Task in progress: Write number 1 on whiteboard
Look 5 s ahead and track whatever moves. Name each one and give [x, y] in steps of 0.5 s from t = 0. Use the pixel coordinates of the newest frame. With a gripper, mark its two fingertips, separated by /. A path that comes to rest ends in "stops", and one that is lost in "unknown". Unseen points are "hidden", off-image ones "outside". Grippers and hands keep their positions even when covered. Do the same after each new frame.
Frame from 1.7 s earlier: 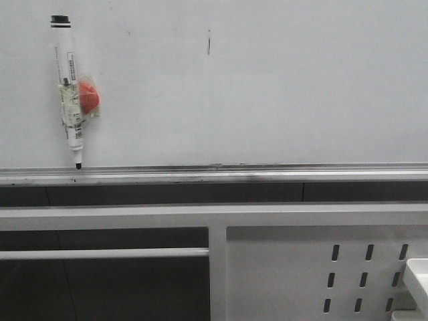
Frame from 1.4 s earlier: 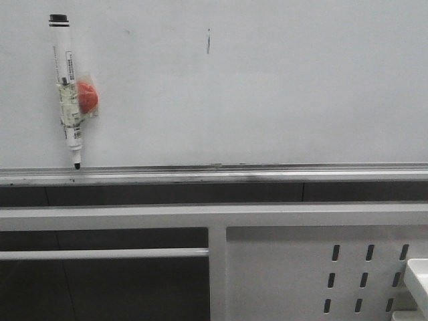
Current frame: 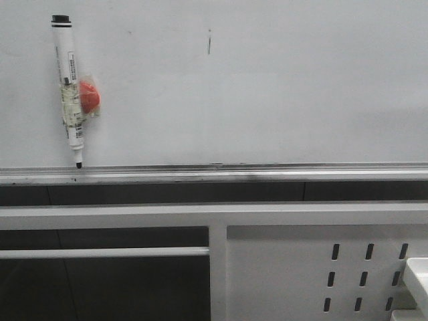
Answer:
white marker with taped red magnet: [70, 92] [70, 92] [70, 92] [70, 92] [71, 103] [105, 89] [145, 86] [175, 104] [173, 107] [173, 103] [188, 90]
robot's left gripper: outside [28, 122]/[64, 122] [46, 165]/[80, 167] [64, 135]/[98, 135] [80, 150]/[88, 150] [118, 162]/[125, 163] [146, 130]/[149, 138] [145, 149]/[147, 159] [139, 149]/[141, 159] [139, 148]/[141, 158] [140, 141]/[143, 151]
robot's right gripper: outside outside outside outside outside outside [417, 42]/outside [267, 28]/[298, 19] [223, 14]/[259, 7] [227, 22]/[246, 17] [235, 16]/[244, 14]

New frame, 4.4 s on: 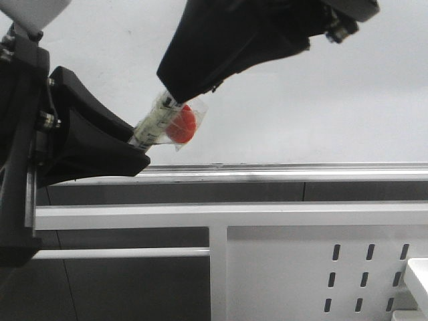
white marker with taped red magnet: [173, 104] [172, 101] [252, 44] hidden [271, 0] [267, 30] [261, 79] [247, 100] [210, 82] [174, 72] [166, 60]
robot's left gripper: [139, 148]/[141, 158] [140, 147]/[143, 157] [93, 31]/[118, 54] [27, 26]/[29, 26] outside outside outside outside [136, 109]/[151, 143] [142, 98]/[158, 130] [148, 114]/[152, 124]
robot's right gripper: [224, 25]/[250, 18] [232, 18]/[242, 15] outside outside outside outside [323, 35]/[332, 32] [317, 45]/[325, 41] outside outside outside

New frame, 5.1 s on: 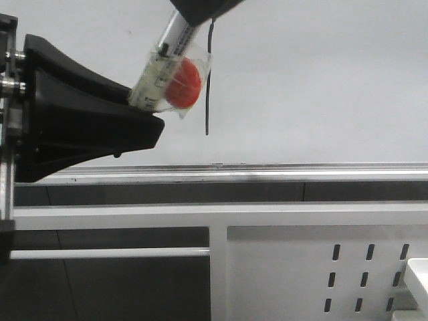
white marker with taped red magnet: [165, 58] [79, 40] [49, 54] [62, 89] [70, 84] [74, 92] [79, 86] [76, 86] [79, 90] [83, 96] [84, 97]
robot's left gripper: [147, 111]/[152, 120] [73, 98]/[80, 100] [46, 86]/[54, 86] [71, 140]/[79, 139] [81, 130]/[89, 129] [83, 133]/[92, 132] [88, 128]/[97, 127] [82, 122]/[105, 121] [91, 116]/[114, 117] [65, 141]/[67, 141] [28, 154]/[29, 154]

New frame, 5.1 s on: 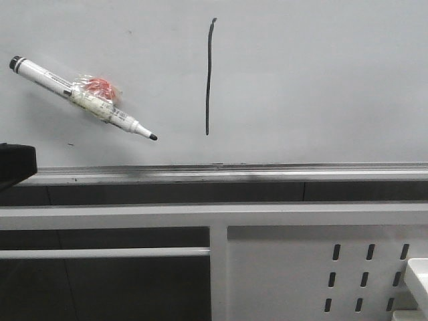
robot's left gripper: [27, 160]/[27, 160] [134, 128]/[134, 128] outside outside stops

